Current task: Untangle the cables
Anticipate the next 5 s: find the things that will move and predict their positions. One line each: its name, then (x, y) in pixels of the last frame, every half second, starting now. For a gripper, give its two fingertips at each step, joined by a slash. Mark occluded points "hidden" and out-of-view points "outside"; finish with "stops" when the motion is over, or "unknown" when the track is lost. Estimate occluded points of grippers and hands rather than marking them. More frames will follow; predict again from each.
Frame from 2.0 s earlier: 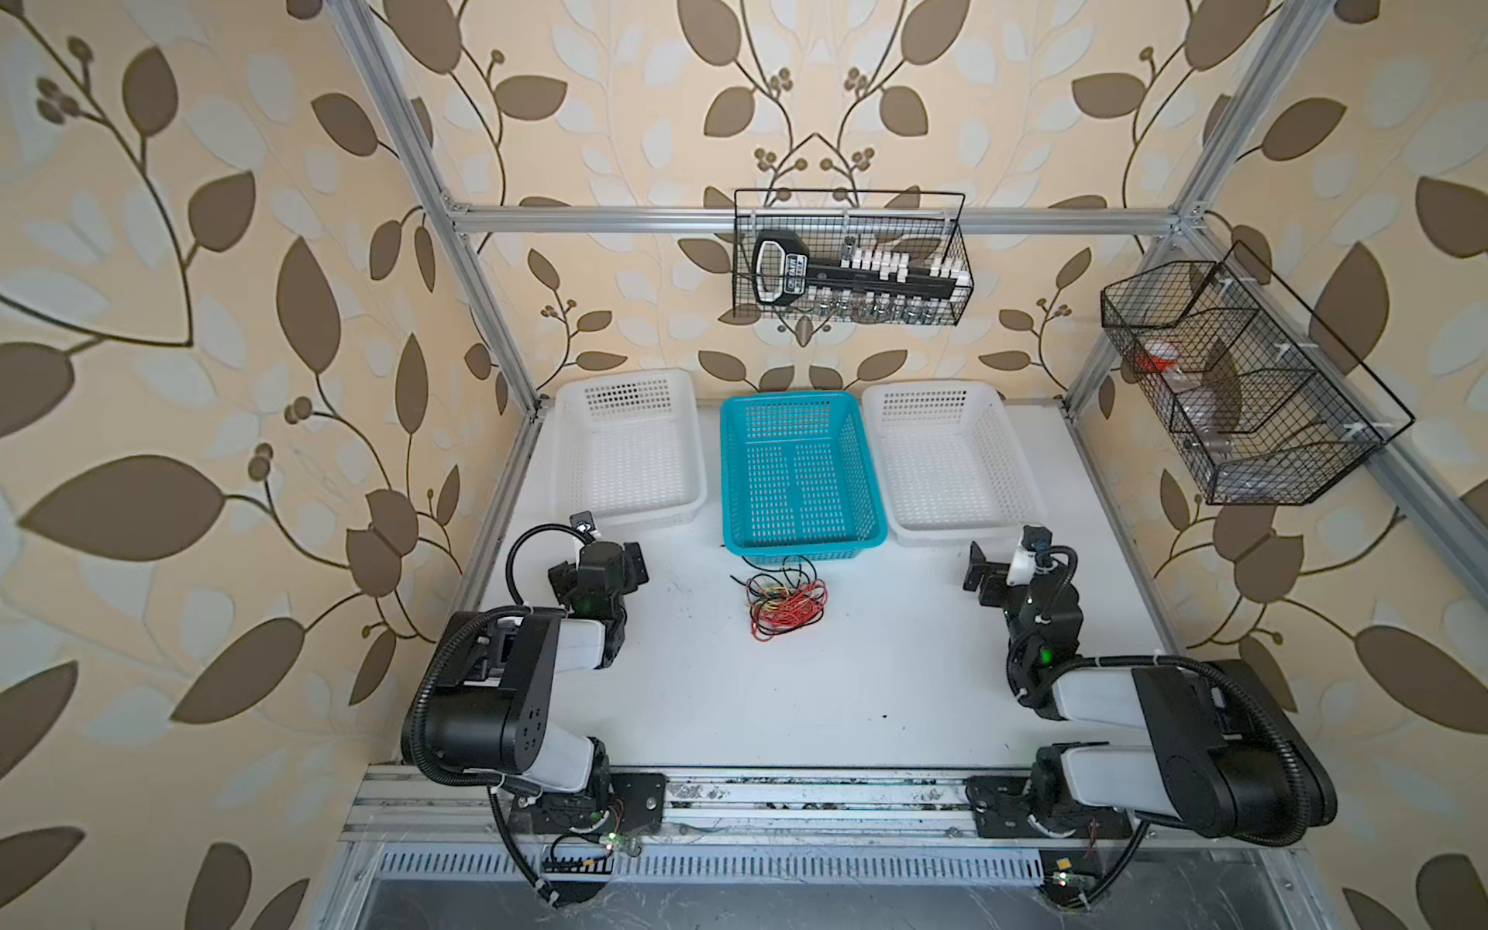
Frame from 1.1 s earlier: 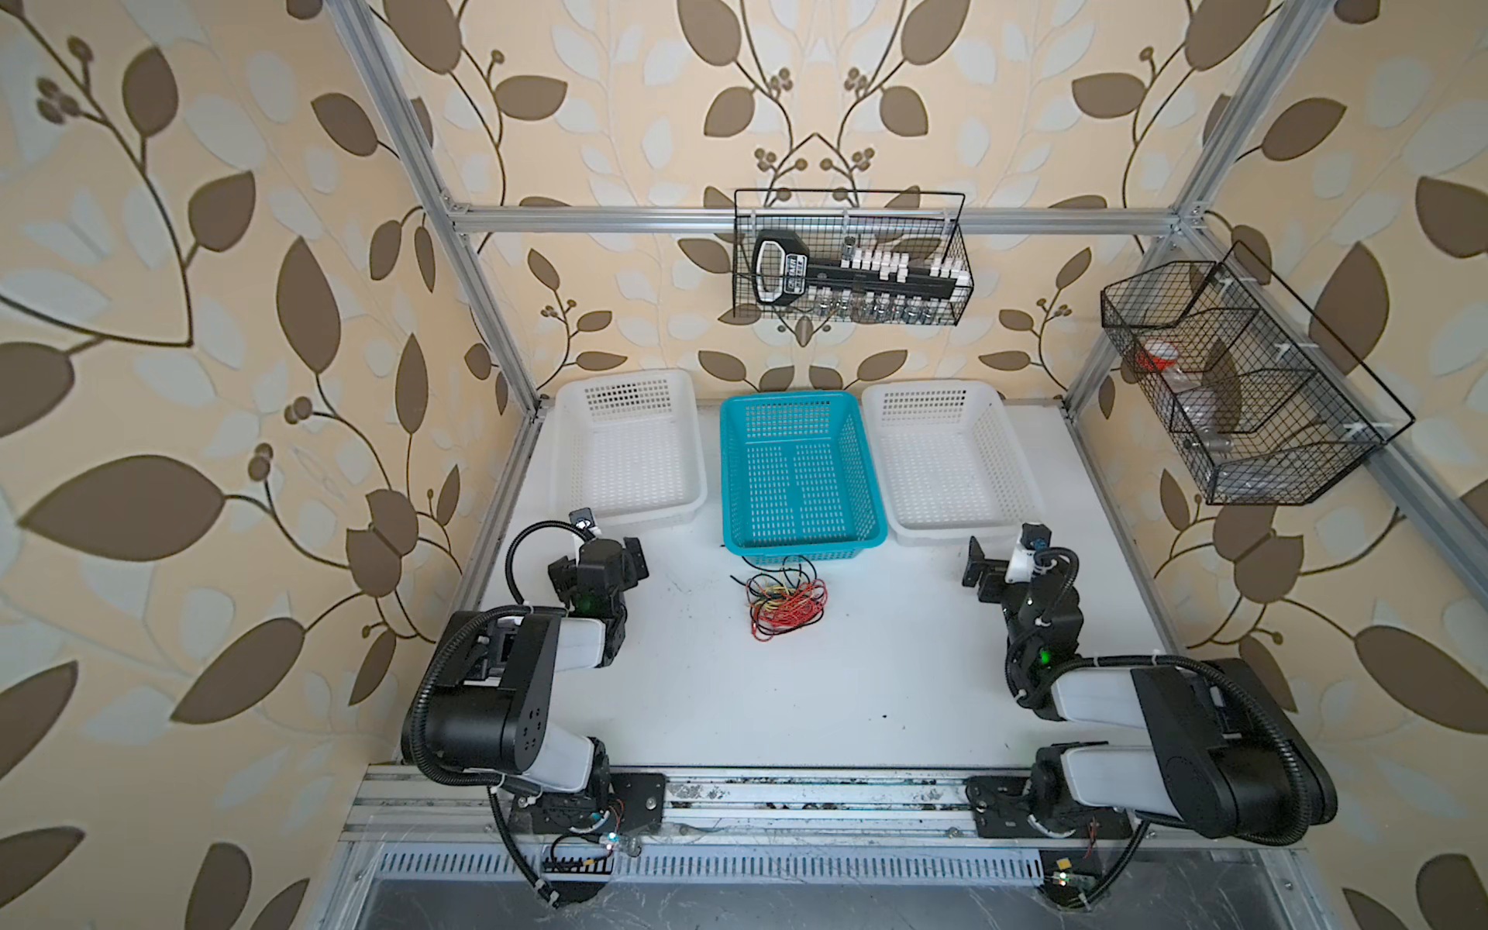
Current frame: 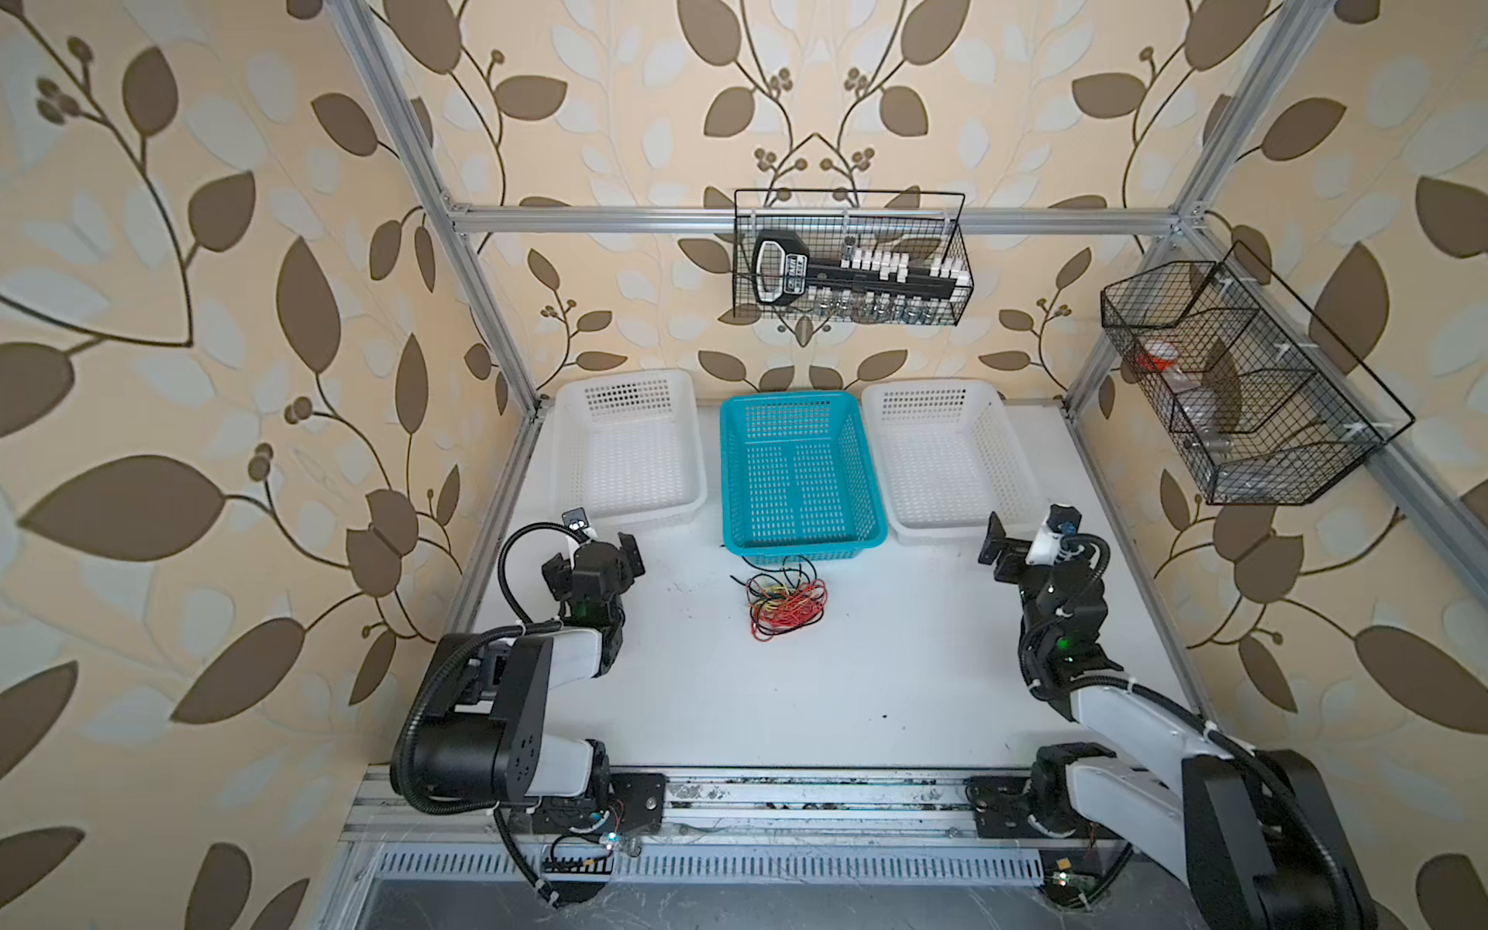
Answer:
robot's left gripper: (561, 556)/(618, 538) (534, 551)/(590, 517) (595, 558)/(652, 533) (669, 578)/(723, 567) (688, 593)/(742, 586) (695, 593)/(748, 585) (695, 592)/(747, 584) (691, 590)/(744, 582) (691, 588)/(744, 581) (689, 586)/(742, 578) (702, 582)/(753, 579)
robot's right gripper: (995, 515)/(1058, 524) (996, 501)/(1059, 515) (922, 520)/(977, 517) (843, 587)/(878, 573) (820, 598)/(836, 591) (799, 581)/(812, 574) (784, 578)/(797, 567) (784, 575)/(795, 565) (797, 572)/(800, 568) (788, 568)/(789, 567) (795, 555)/(796, 555)

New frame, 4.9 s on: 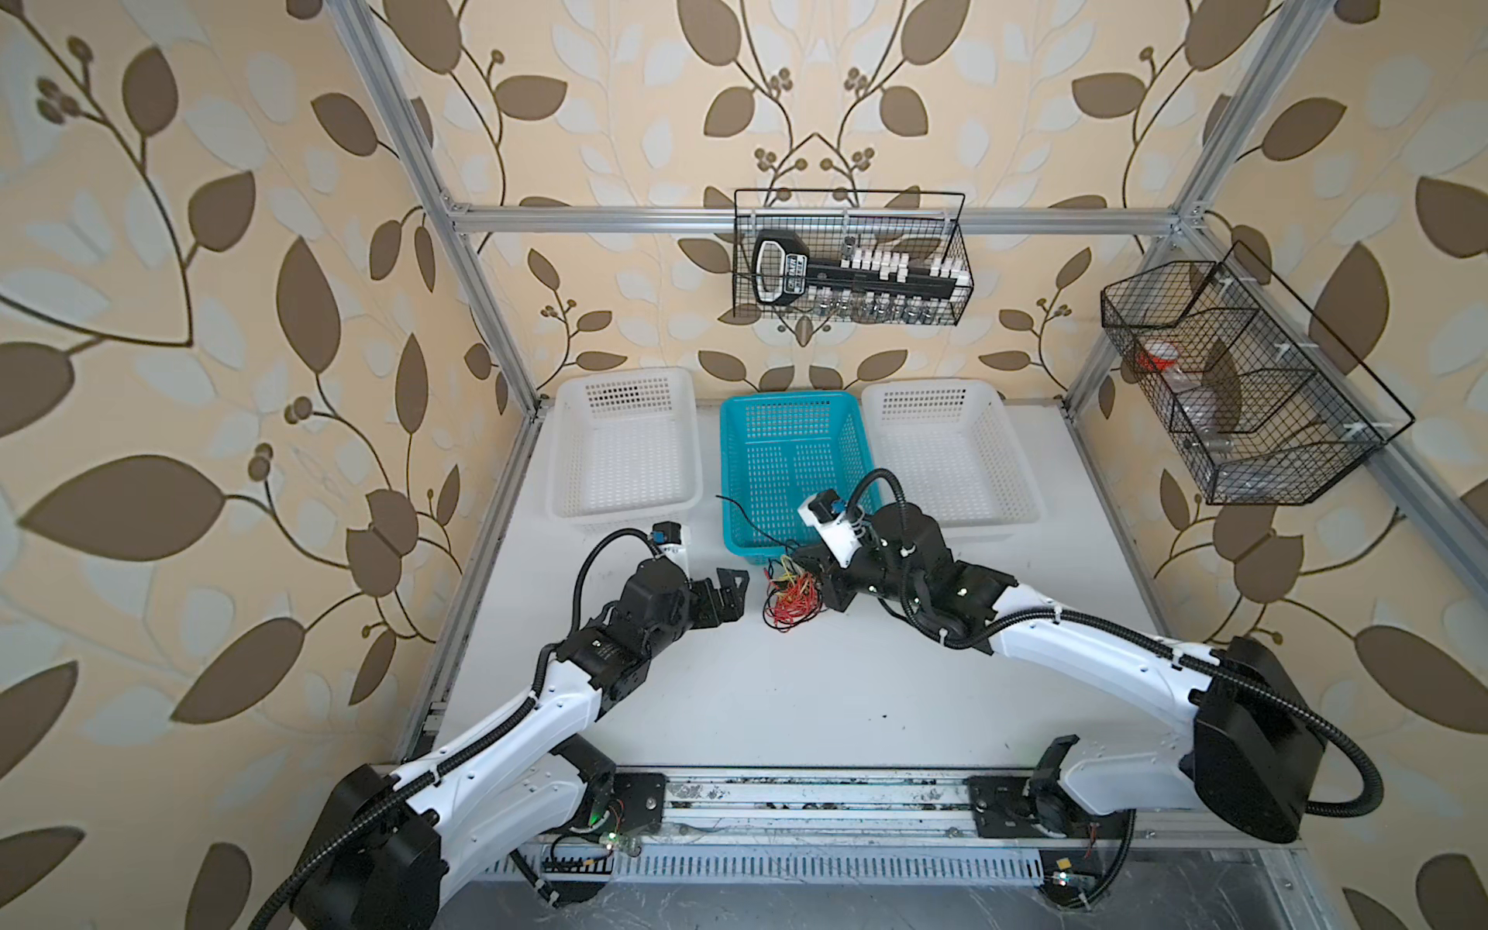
black cable: (781, 558) (795, 558) (804, 565) (807, 568) (810, 570) (814, 570) (821, 572) stops
black cable: (790, 586) (802, 588) (809, 595) (811, 600) (812, 602) (814, 602) (821, 604) (821, 604) (822, 604) stops
red cable: (793, 600) (802, 602) (809, 611) (809, 616) (810, 619) (814, 621) (823, 623) (823, 623) (823, 623) (829, 618) (831, 612)
yellow cable: (788, 574) (800, 577) (811, 588) (813, 594) (816, 600) (823, 607) (828, 607) (828, 607) (829, 609) (833, 603) (834, 595)
robot's left gripper: (695, 583)/(746, 577) (742, 593)/(787, 602) (777, 593)/(811, 611) (797, 591)/(818, 603) (811, 603)/(813, 604) (808, 600)/(810, 601) (792, 597)/(822, 613) (808, 596)/(837, 619) (809, 612)/(825, 623) (807, 607)/(810, 608) (812, 593)/(815, 594)
robot's right gripper: (793, 556)/(793, 556) (805, 558)/(806, 557) (812, 568)/(813, 568) (806, 576)/(806, 575) (801, 579)/(802, 578) (812, 574)/(812, 574) (824, 574)/(824, 574) (822, 574)/(823, 573) (818, 573)/(819, 573) (825, 572)/(831, 569) (845, 593)/(856, 586)

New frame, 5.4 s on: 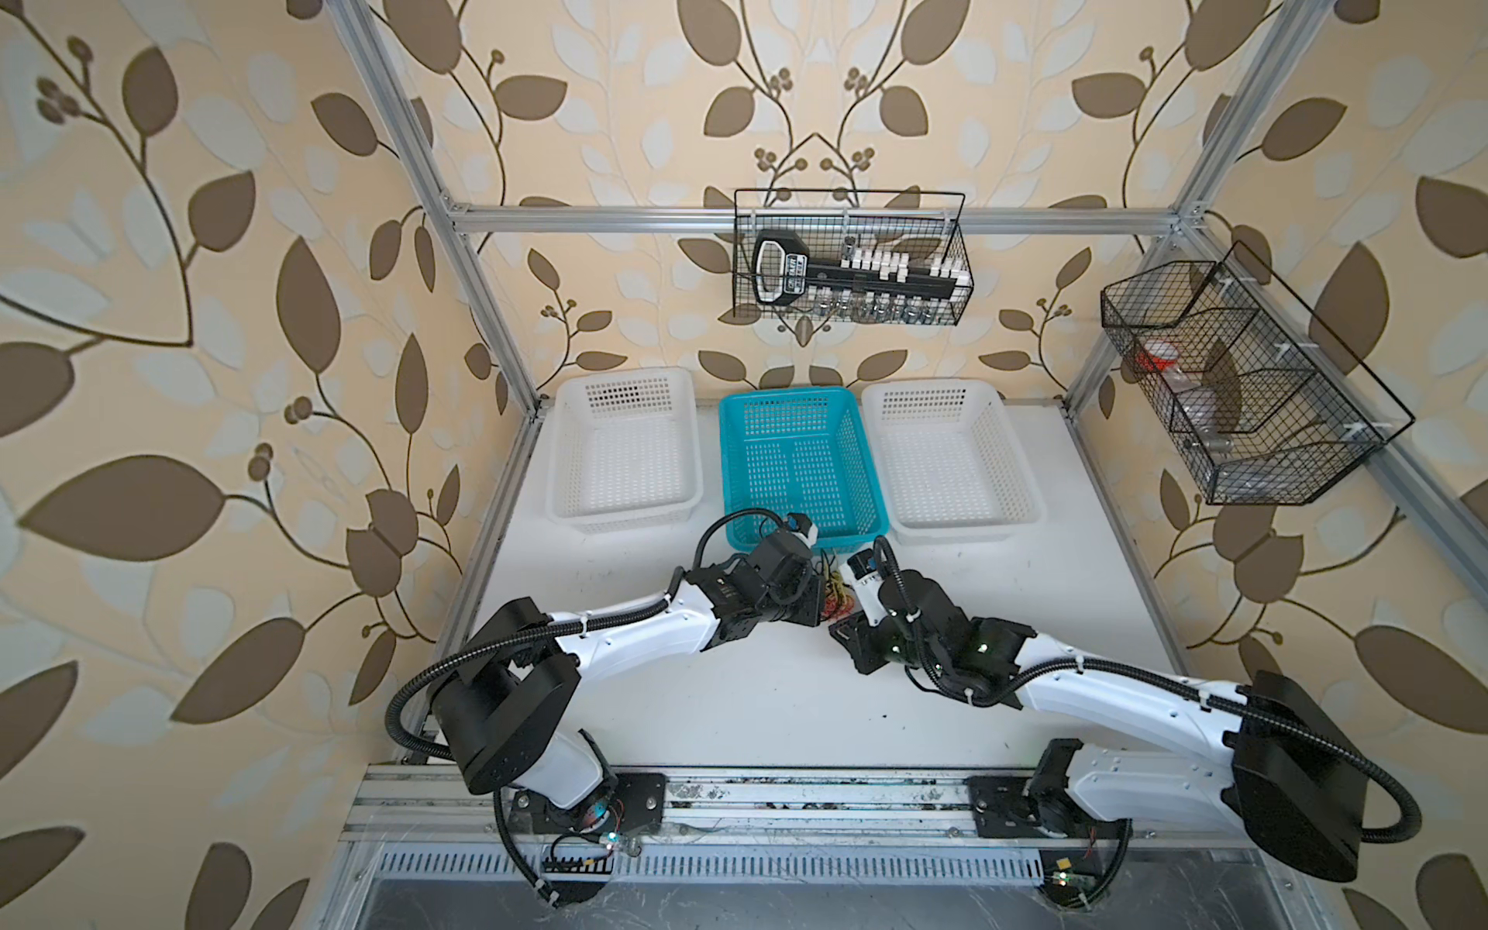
black cable: (832, 577) (836, 578) (837, 579) (838, 579) (856, 576) (891, 576) (921, 577) (937, 577) (944, 577) (897, 556) (872, 540)
black cable: (830, 591) (831, 591) (832, 591) (832, 591) (838, 586) (828, 584) (804, 591) (783, 595) (763, 598) (760, 579) (764, 579)
red cable: (832, 607) (833, 604) (835, 604) (836, 603) (841, 598) (824, 604) (793, 604) (764, 603) (742, 607) stops
yellow cable: (835, 588) (836, 585) (837, 584) (838, 582) (845, 576) (832, 587) (814, 596) (798, 602) (774, 609) (774, 598) (778, 594)
robot's left gripper: (817, 593)/(820, 594) (823, 593)/(826, 593) (824, 593)/(827, 594) (827, 591)/(830, 592) (819, 594)/(823, 594) (779, 584)/(783, 584) (725, 588)/(728, 589) (690, 582)/(693, 582) (672, 597)/(675, 597) (680, 587)/(716, 585) (718, 566)/(774, 577)
robot's right gripper: (831, 631)/(838, 627) (821, 626)/(833, 623) (827, 609)/(838, 609) (827, 606)/(832, 606) (860, 602)/(861, 602) (948, 579)/(948, 579) (994, 581)/(995, 581) (1020, 577)/(1021, 577) (1054, 571)/(1055, 572) (974, 545)/(975, 545) (919, 524)/(920, 523)

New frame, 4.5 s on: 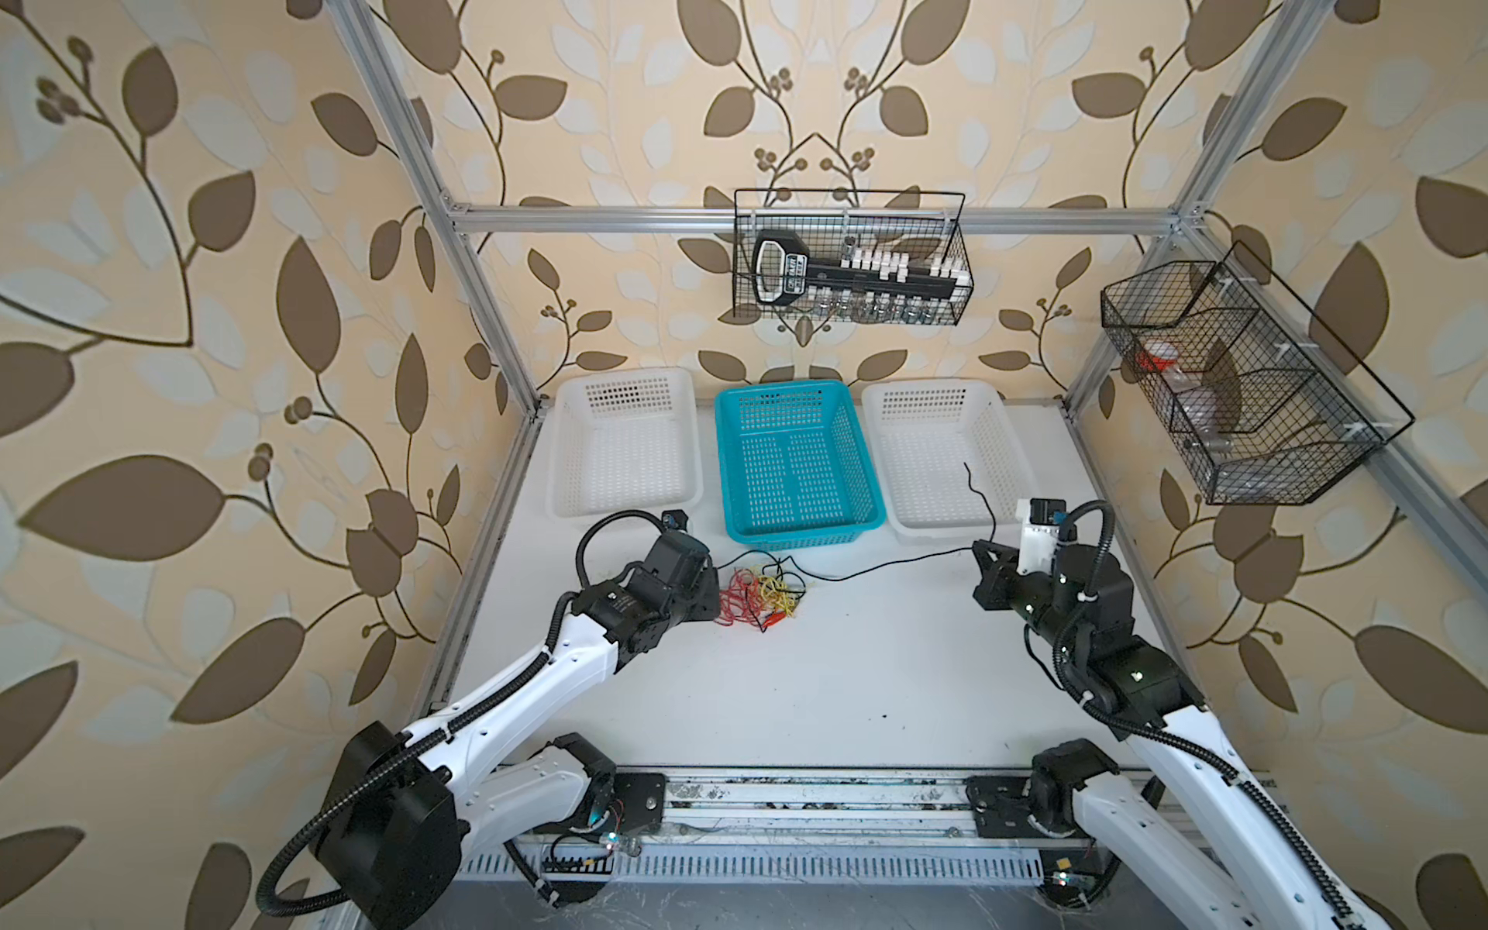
black cable: (897, 556) (872, 540) (856, 539) (850, 538) (845, 534) (841, 529) (842, 518) (847, 498) (853, 496) (859, 494) (867, 486)
black cable: (760, 579) (764, 579) (765, 581) (765, 581) (768, 581) (773, 581) (774, 582) (780, 590) (786, 593) (794, 590) (807, 581)
robot's left gripper: (680, 587)/(716, 585) (718, 566)/(774, 577) (753, 548)/(808, 573) (758, 526)/(810, 561) (795, 533)/(838, 577) (817, 546)/(832, 559) (827, 559)/(830, 561) (838, 537)/(840, 538) (841, 545)/(843, 546) (831, 531)/(857, 542) (784, 555)/(837, 576)
robot's right gripper: (975, 545)/(975, 545) (919, 524)/(920, 523) (894, 529)/(894, 528) (885, 532)/(886, 532) (879, 530)/(879, 530) (875, 531)/(876, 531) (872, 527)/(876, 525) (867, 580)/(889, 568) (822, 570)/(840, 560) (831, 558)/(832, 557) (868, 485)/(869, 485)

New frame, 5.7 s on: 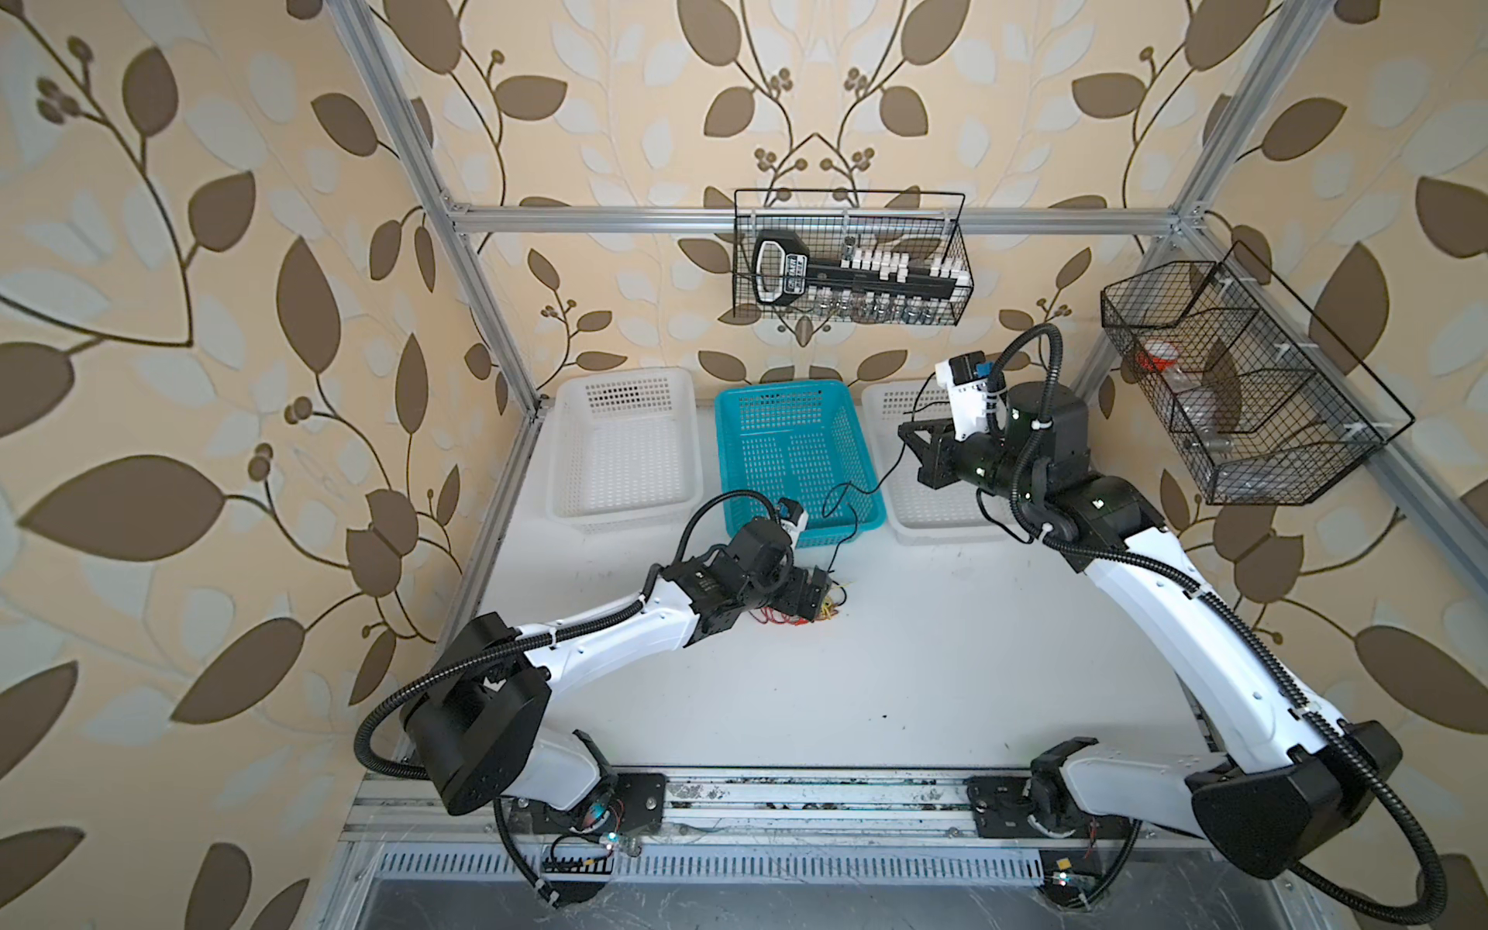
black cable: (879, 474) (921, 439) (928, 498) (930, 488) stops
red cable: (788, 607) (790, 607) (790, 607) (790, 607) (790, 607) (790, 607) (792, 606) (818, 592) stops
robot's left gripper: (776, 565)/(830, 585) (783, 560)/(836, 580) (783, 554)/(836, 574) (779, 547)/(833, 569) (779, 545)/(833, 568) (772, 546)/(827, 567) (758, 553)/(814, 568) (786, 549)/(837, 575) (806, 527)/(854, 550) (842, 526)/(844, 528) (846, 509)/(849, 510)
robot's right gripper: (901, 429)/(902, 429) (933, 395)/(934, 395) (922, 474)/(923, 473) (916, 505)/(936, 506) (911, 507)/(933, 505) (846, 518)/(865, 509) (845, 512)/(846, 511) (852, 481)/(853, 481) (837, 485)/(837, 484) (844, 479)/(845, 478) (854, 554)/(869, 542)

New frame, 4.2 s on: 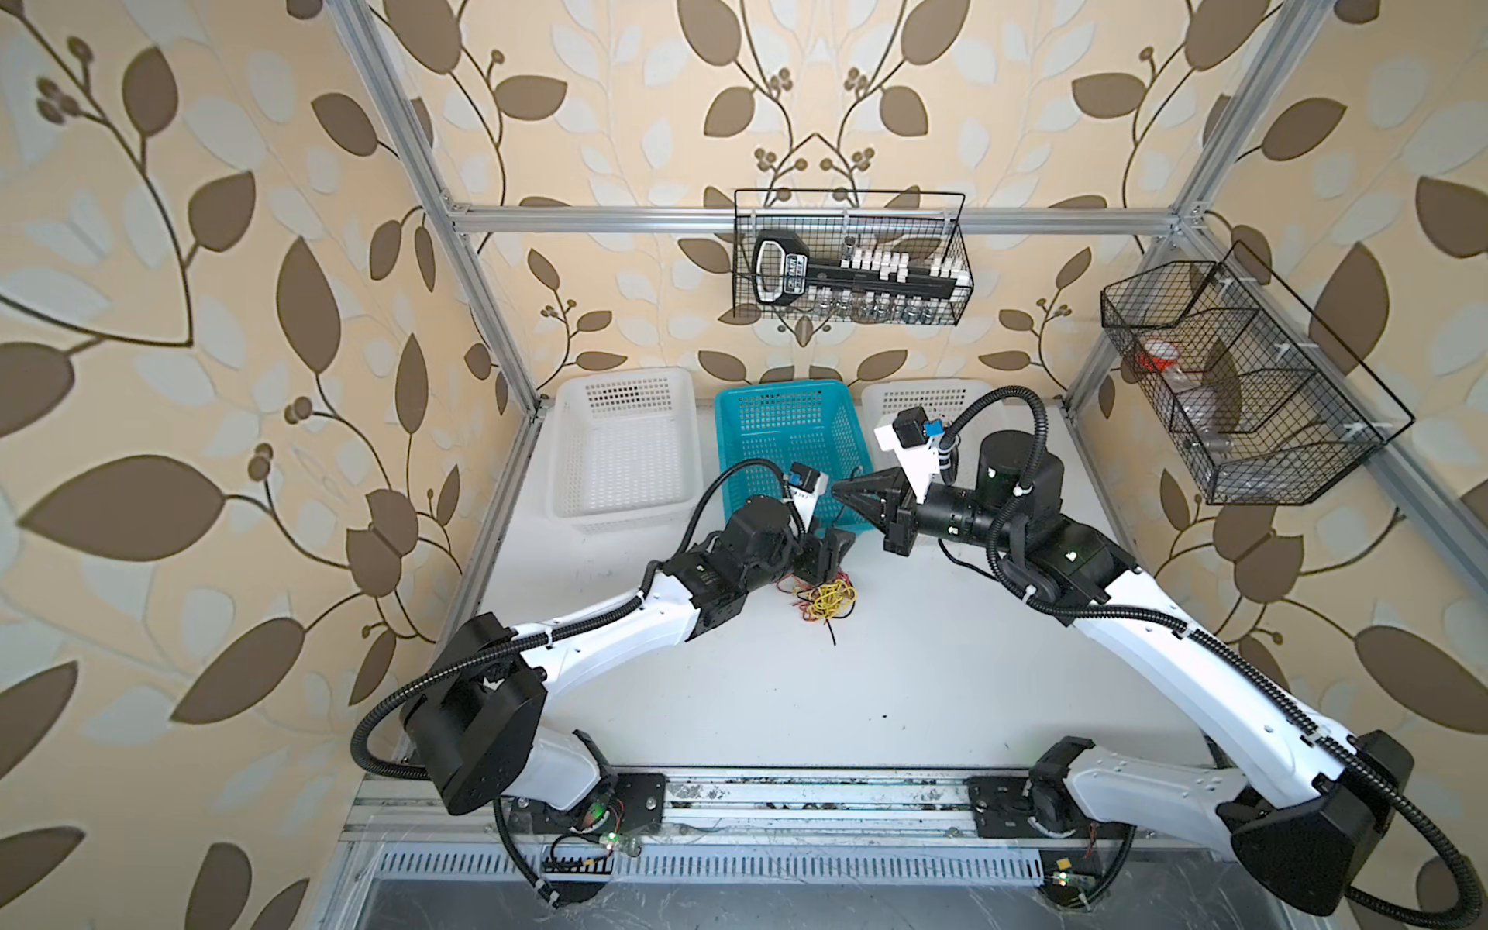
black cable: (832, 565) (829, 558) (826, 550) (827, 552) (851, 560) (875, 569) (877, 573) (882, 573) (887, 566) (893, 555) (908, 553)
red cable: (821, 598) (823, 591) (825, 585) (829, 587) (842, 581) (849, 578) (847, 581) (852, 580) (851, 571) (837, 569) (831, 579)
yellow cable: (830, 598) (829, 589) (828, 581) (828, 584) (839, 577) (850, 568) (847, 571) (852, 572) (854, 566) (835, 558) (804, 553)
robot's left gripper: (821, 523)/(854, 538) (842, 524)/(844, 525) (851, 503)/(853, 504) (861, 511)/(863, 512) (813, 511)/(862, 530) (798, 551)/(846, 577) (814, 565)/(840, 579) (809, 548)/(844, 566) (823, 562)/(830, 566) (810, 563)/(813, 564) (777, 568)/(780, 568)
robot's right gripper: (833, 490)/(834, 489) (849, 493)/(858, 486) (847, 559)/(862, 547) (830, 539)/(831, 538) (843, 541)/(843, 541) (853, 514)/(853, 514) (852, 518)/(852, 517) (857, 521)/(858, 521) (864, 516)/(865, 516) (922, 502)/(923, 502) (977, 510)/(978, 510)

